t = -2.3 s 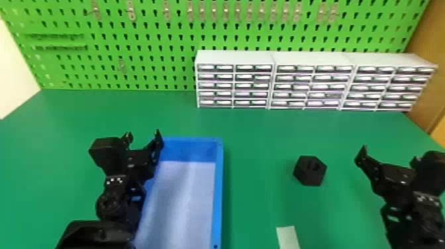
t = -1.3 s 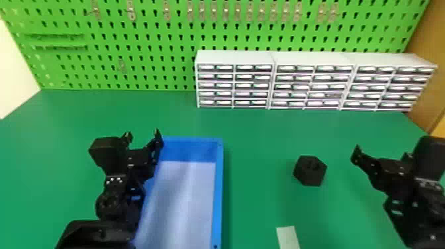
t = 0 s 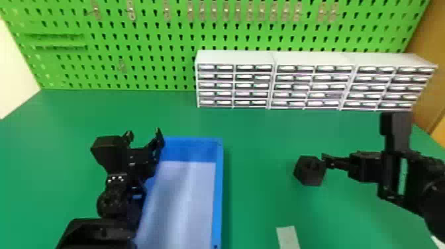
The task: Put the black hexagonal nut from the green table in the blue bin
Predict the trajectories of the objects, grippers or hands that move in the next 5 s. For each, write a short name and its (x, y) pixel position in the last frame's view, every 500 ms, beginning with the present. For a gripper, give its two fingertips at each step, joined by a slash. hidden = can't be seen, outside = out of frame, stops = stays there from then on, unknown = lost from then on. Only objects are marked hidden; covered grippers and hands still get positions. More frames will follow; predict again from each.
robot's right gripper: (323, 156)/(355, 155) (315, 168)/(346, 164) (316, 171)/(347, 166) (316, 171)/(347, 166) (310, 170)/(340, 165) (308, 167)/(337, 163) (303, 163)/(331, 158) (296, 160)/(323, 154) (289, 162)/(315, 156) (287, 167)/(313, 161) (285, 173)/(310, 167)

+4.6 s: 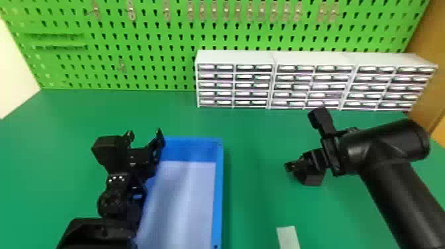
black hexagonal nut: (310, 171) (312, 172) (312, 173) (311, 174) (313, 171) (321, 157) (322, 134) (325, 115) (321, 111) (272, 113) (237, 118)
robot's right gripper: (286, 168)/(311, 161) (285, 174)/(310, 168) (289, 178)/(304, 174) (296, 180)/(302, 179) (300, 179)/(306, 178) (310, 156)/(314, 156) (310, 133)/(315, 132) (313, 114)/(318, 114) (306, 110)/(312, 110) (258, 113)/(263, 112) (224, 120)/(228, 118)

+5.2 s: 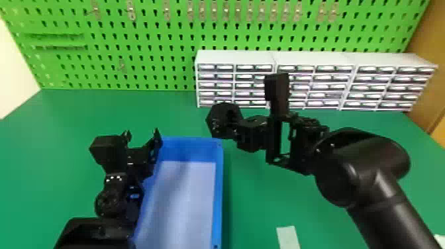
black hexagonal nut: (225, 121) (206, 131) (193, 141) (188, 151) (151, 188) (160, 192) (170, 195) (177, 198) stops
robot's right gripper: (213, 123)/(218, 121) (195, 133)/(200, 131) (180, 148)/(185, 145) (176, 154)/(187, 148) (175, 161)/(202, 146) (178, 160)/(205, 146) (194, 152)/(220, 139) (219, 139)/(246, 130) (258, 120)/(286, 117) (296, 113)/(328, 115) (322, 118)/(360, 122)

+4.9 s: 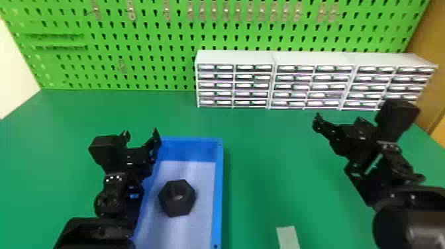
robot's right gripper: (318, 114)/(355, 118) (332, 134)/(372, 139) stops

